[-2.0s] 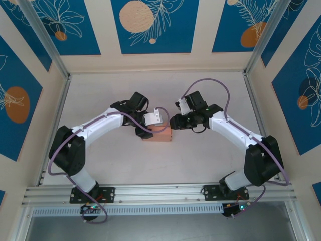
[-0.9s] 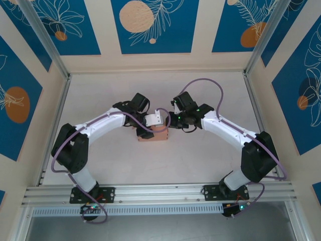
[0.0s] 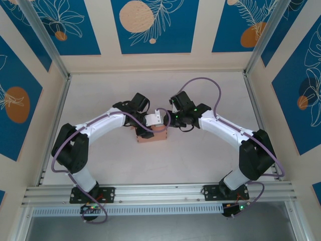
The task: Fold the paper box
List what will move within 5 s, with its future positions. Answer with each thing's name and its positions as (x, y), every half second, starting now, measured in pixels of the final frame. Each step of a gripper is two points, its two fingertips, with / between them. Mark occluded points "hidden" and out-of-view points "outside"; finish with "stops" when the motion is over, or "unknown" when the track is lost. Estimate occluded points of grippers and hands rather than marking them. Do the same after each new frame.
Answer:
robot's left gripper: (151, 126)/(153, 135) (152, 126)/(154, 134) (153, 126)/(154, 133) (152, 120)/(155, 132) (143, 112)/(151, 122) (129, 122)/(137, 128) (130, 125)/(136, 128) (133, 127)/(136, 129) (134, 128)/(135, 128) (135, 127)/(137, 126) (136, 126)/(136, 126)

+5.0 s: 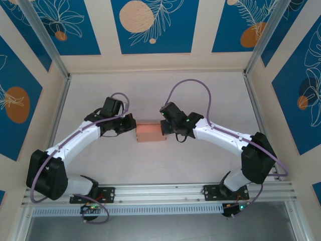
robot's left gripper: (136, 126)/(136, 126) (135, 125)/(135, 125) (135, 125)/(135, 125) (132, 127)/(132, 127) (131, 129)/(132, 129) (125, 135)/(134, 133) (120, 128)/(135, 124) (125, 131)/(139, 130) (129, 129)/(139, 128) (128, 132)/(138, 131) (129, 132)/(138, 131)
robot's right gripper: (166, 125)/(166, 125) (166, 125)/(166, 125) (165, 125)/(165, 125) (164, 125)/(164, 125) (162, 126)/(163, 126) (163, 131)/(163, 131) (163, 131)/(163, 131) (163, 131)/(163, 131) (159, 138)/(166, 135) (159, 130)/(170, 130) (156, 128)/(163, 130)

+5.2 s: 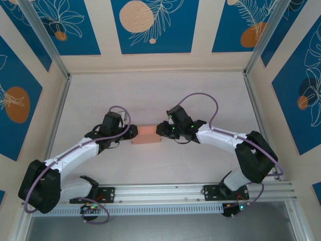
pink paper box: (146, 135) (146, 134) (146, 135) (148, 134) (148, 137) (148, 139) (148, 134) (147, 132) (145, 126) stops
robot's left gripper: (130, 132)/(137, 131) (131, 131)/(135, 130) (130, 134)/(134, 134) (133, 132)/(136, 132) (132, 145)/(136, 145) (132, 155)/(136, 155) (134, 151)/(138, 151) (132, 142)/(137, 142) (122, 129)/(129, 128) (90, 115)/(108, 113) (91, 120)/(109, 120)
robot's right gripper: (157, 131)/(161, 132) (157, 130)/(161, 131) (158, 135)/(162, 135) (160, 133)/(163, 133) (162, 146)/(165, 146) (167, 152)/(170, 152) (164, 138)/(168, 138) (171, 136)/(175, 136) (191, 128)/(199, 130) (209, 120)/(227, 126) (208, 120)/(226, 122)

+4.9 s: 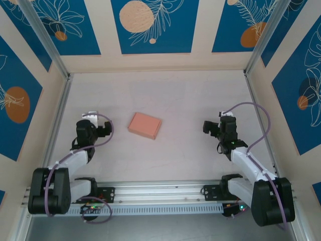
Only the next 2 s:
robot's left gripper: (90, 122)/(107, 121) (97, 118)/(113, 119) (98, 115)/(114, 116) stops
robot's right gripper: (209, 123)/(226, 126) (206, 117)/(223, 118) (205, 111)/(222, 111) (203, 112)/(219, 112) (203, 112)/(219, 112)

